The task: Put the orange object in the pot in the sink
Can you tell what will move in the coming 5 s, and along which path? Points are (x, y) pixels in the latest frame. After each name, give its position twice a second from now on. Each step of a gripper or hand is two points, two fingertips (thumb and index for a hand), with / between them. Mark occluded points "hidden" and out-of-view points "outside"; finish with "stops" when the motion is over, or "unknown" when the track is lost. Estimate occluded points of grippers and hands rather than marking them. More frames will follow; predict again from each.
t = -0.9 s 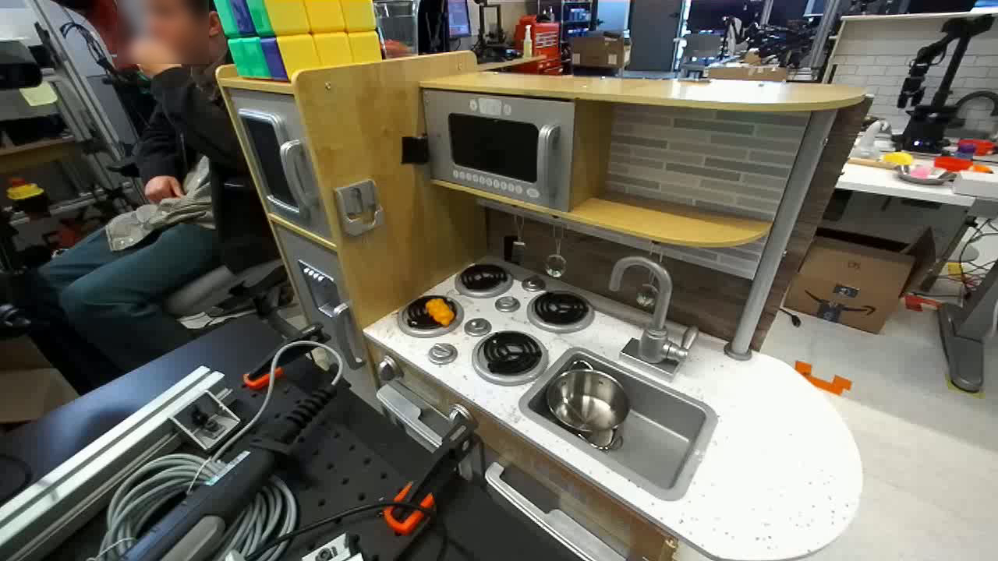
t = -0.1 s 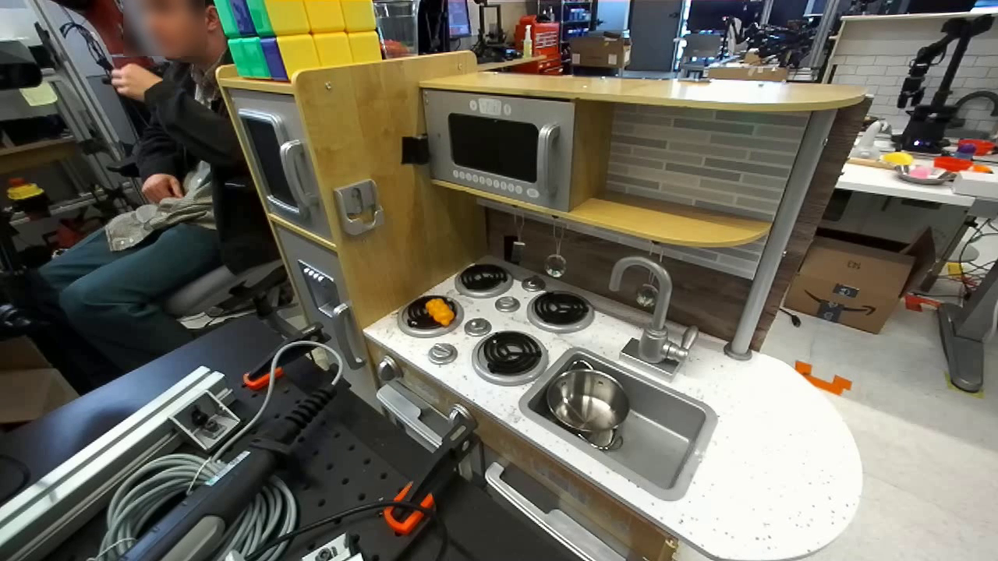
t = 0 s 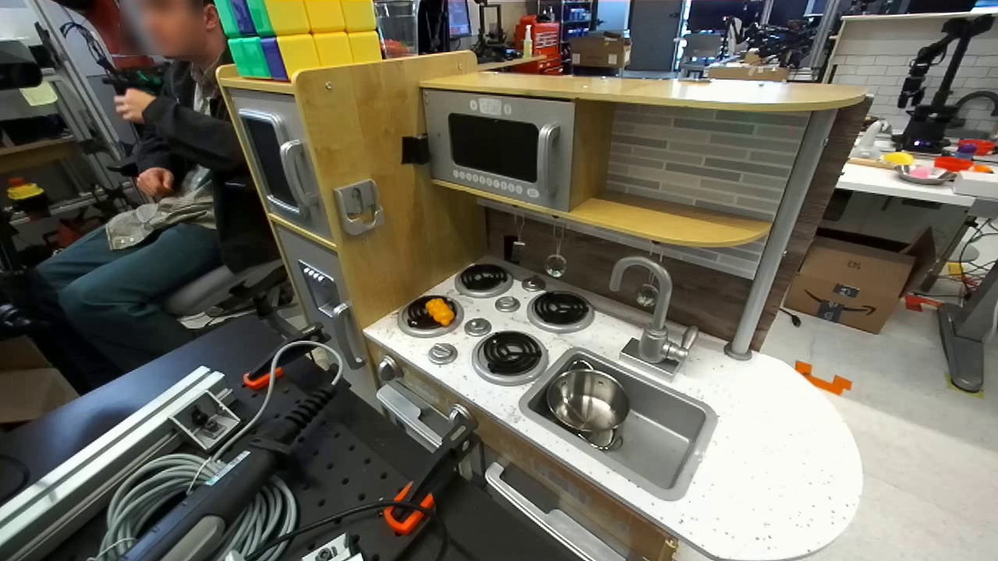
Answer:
human hand on the left: (170, 181)/(162, 193) (145, 148)/(156, 158) (168, 154)/(178, 164) stops
human hand on the right: (122, 94)/(114, 100) (155, 144)/(130, 155) (167, 153)/(154, 161) stops
gripper: outside outside/(432, 18) (573, 17)/(408, 34) (552, 34)/(393, 46) (476, 181)/(365, 183) (461, 234)/(388, 245) (460, 251)/(394, 260) (473, 280)/(413, 294) (461, 286)/(412, 297) (463, 298)/(419, 308) (456, 310)/(426, 316)

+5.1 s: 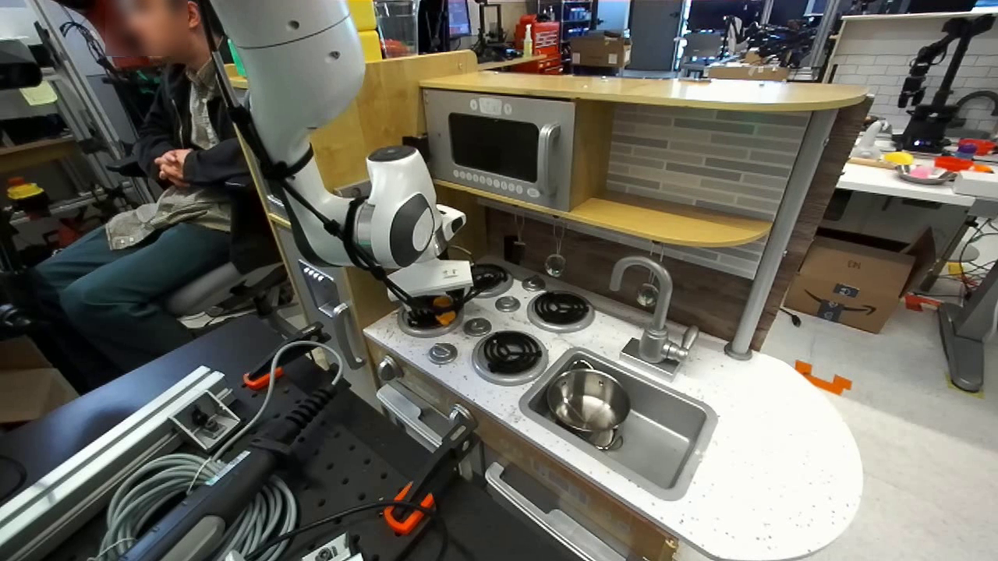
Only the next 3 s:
orange toy: (441, 309) (472, 284) (553, 325) (603, 380) (599, 397) (593, 395) (571, 411)
gripper: (457, 308)/(434, 313) (479, 290)/(475, 290) (578, 340)/(573, 340) (617, 407)/(612, 406) (610, 417)/(605, 417) (611, 415)/(595, 413) (607, 408)/(563, 403)

